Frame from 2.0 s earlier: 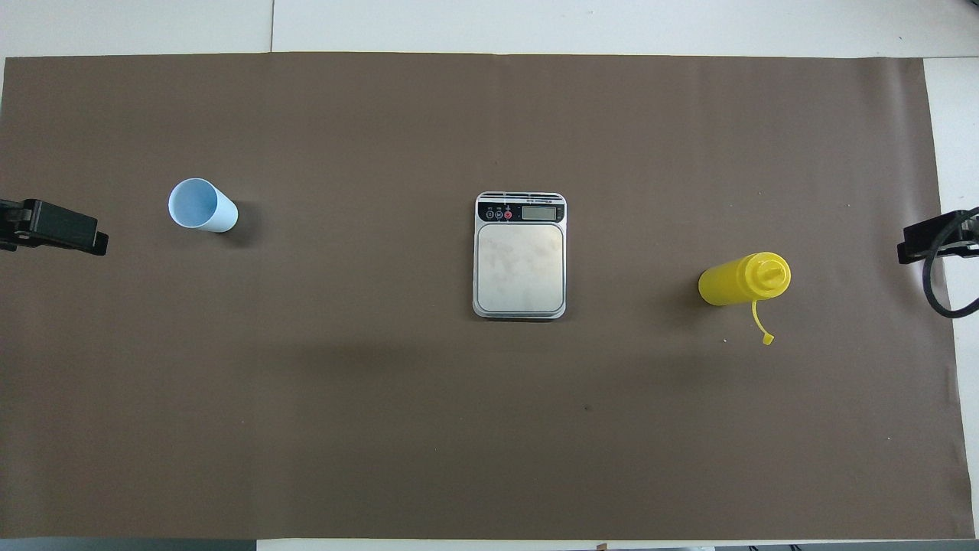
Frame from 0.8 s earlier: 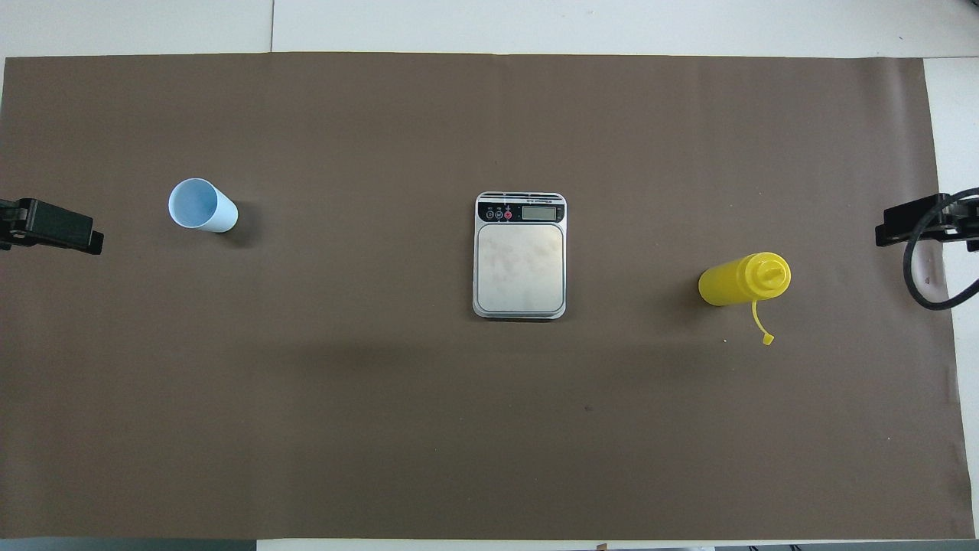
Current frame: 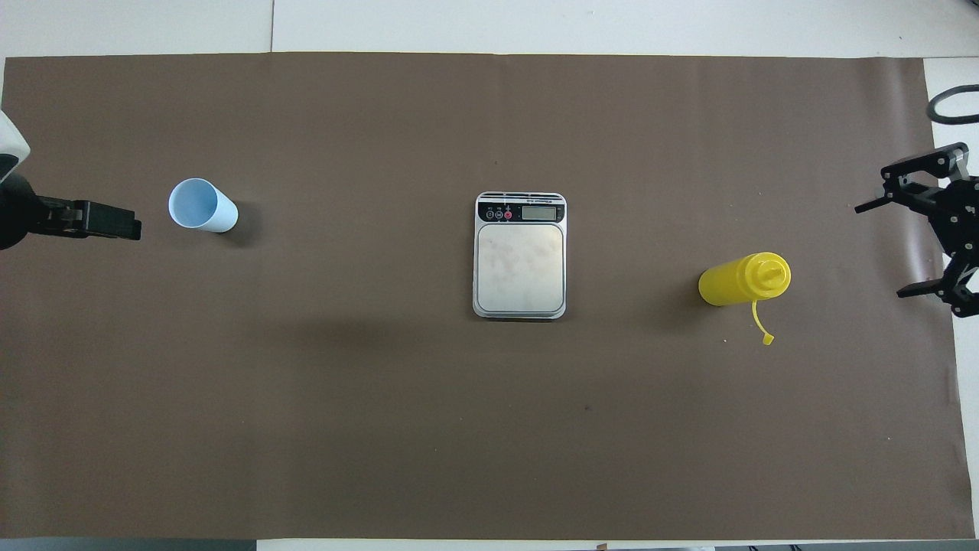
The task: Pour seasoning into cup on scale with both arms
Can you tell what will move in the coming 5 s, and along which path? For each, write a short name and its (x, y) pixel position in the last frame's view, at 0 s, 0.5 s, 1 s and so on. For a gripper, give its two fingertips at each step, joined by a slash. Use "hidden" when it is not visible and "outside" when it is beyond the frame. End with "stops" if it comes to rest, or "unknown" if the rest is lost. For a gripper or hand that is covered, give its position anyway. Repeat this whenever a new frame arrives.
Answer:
light blue cup: (203, 205) (203, 205) (203, 205) (203, 205) (206, 207) (231, 211) (357, 233) (466, 243) (515, 246) stops
robot's left gripper: (127, 226)/(48, 224) (176, 221)/(110, 215) (177, 198)/(117, 195) (183, 203)/(126, 204) (185, 208)/(162, 210) (195, 209)/(194, 209) (334, 233)/(332, 233) (443, 250)/(441, 251) (493, 252)/(491, 253) (505, 243)/(481, 253) (510, 233)/(450, 257)
robot's right gripper: (905, 286)/(867, 208) (902, 296)/(889, 221) (871, 288)/(867, 220) (862, 301)/(855, 234) (824, 302)/(819, 241) (796, 300)/(791, 242) (778, 305)/(774, 248) (761, 309)/(754, 252) (753, 310)/(746, 253) (747, 311)/(739, 254) (742, 309)/(734, 252)

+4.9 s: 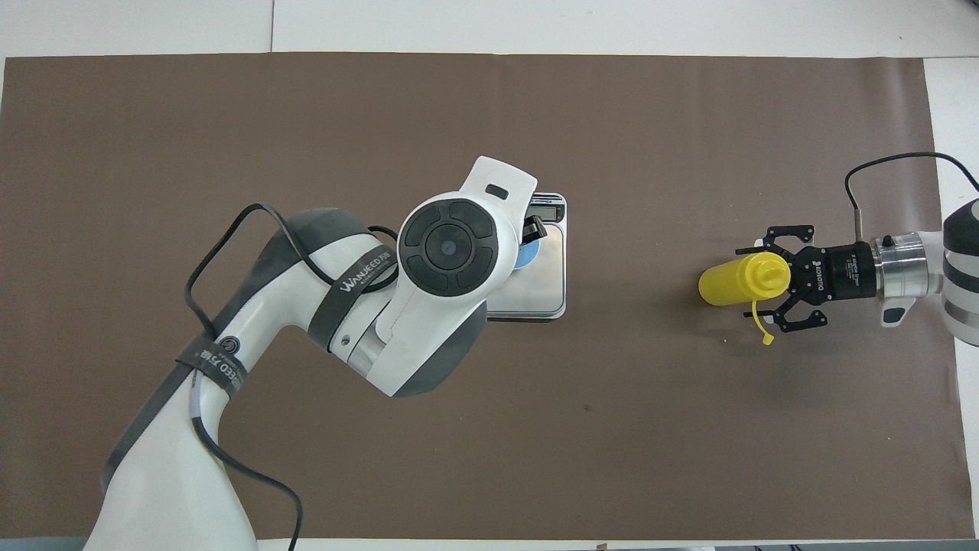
yellow squeeze bottle: (743, 280) (743, 280) (741, 280) (731, 255) (674, 233) (622, 240) (603, 249) (607, 245) (606, 234) (616, 231) (619, 230)
robot's left gripper: (518, 230)/(460, 255) (413, 229)/(351, 242) (277, 190)/(211, 198) (186, 209)/(110, 206) (125, 220)/(44, 215) (101, 227)/(19, 222) (94, 242)/(10, 236) stops
robot's right gripper: (744, 309)/(736, 252) (737, 304)/(731, 255) (732, 295)/(728, 263) (722, 270)/(719, 241) (670, 249)/(667, 219) (610, 259)/(607, 229) (615, 268)/(611, 239) (615, 261)/(610, 232) (613, 248)/(607, 219) (629, 251)/(620, 223) (629, 248)/(620, 220)

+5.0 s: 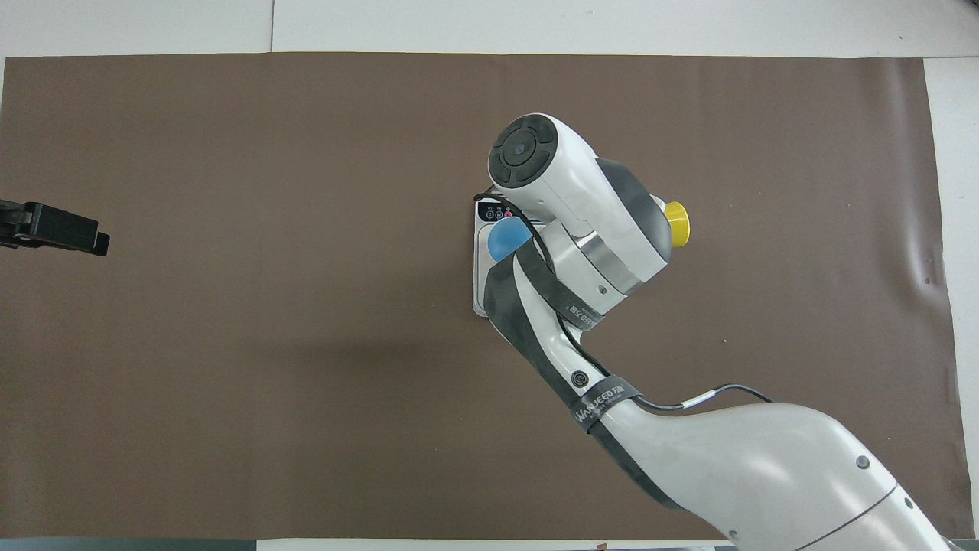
yellow squeeze bottle: (620, 230) (618, 228) (617, 228) hidden (690, 213) (757, 226) (778, 265) (770, 286) stops
robot's right gripper: (630, 246)/(621, 219) (626, 241)/(620, 213) (624, 242)/(618, 214) (625, 239)/(620, 210) (684, 232)/(680, 202) (758, 246)/(751, 215) (772, 283)/(768, 251) (756, 297)/(757, 267) stops

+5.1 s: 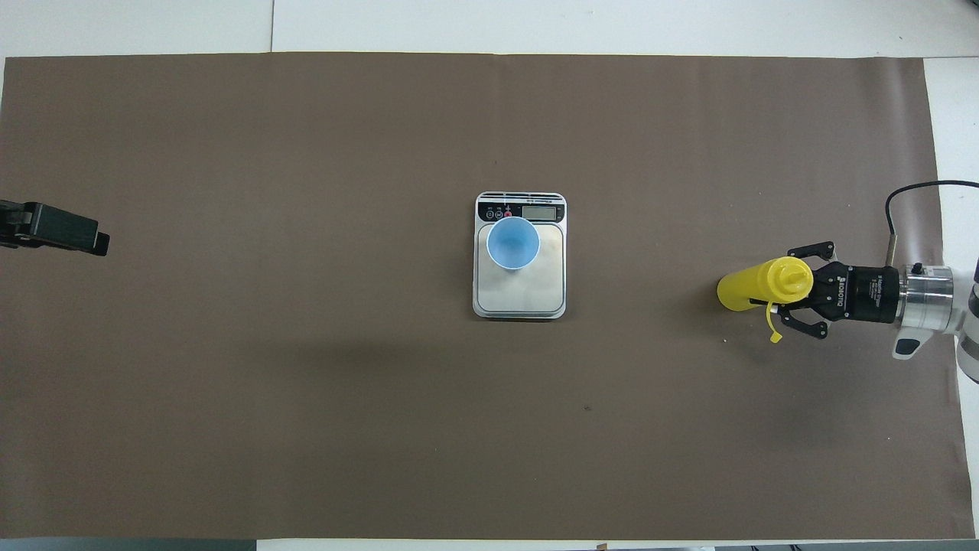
robot's right gripper: (750, 296)/(753, 268) (759, 305)/(764, 250) (770, 304)/(773, 243) (786, 312)/(788, 247) (823, 289)/(814, 214) (856, 275)/(844, 194) (892, 268)/(840, 213) (934, 264)/(863, 232) (911, 263)/(837, 241) (947, 260)/(865, 242) (947, 256)/(857, 245)

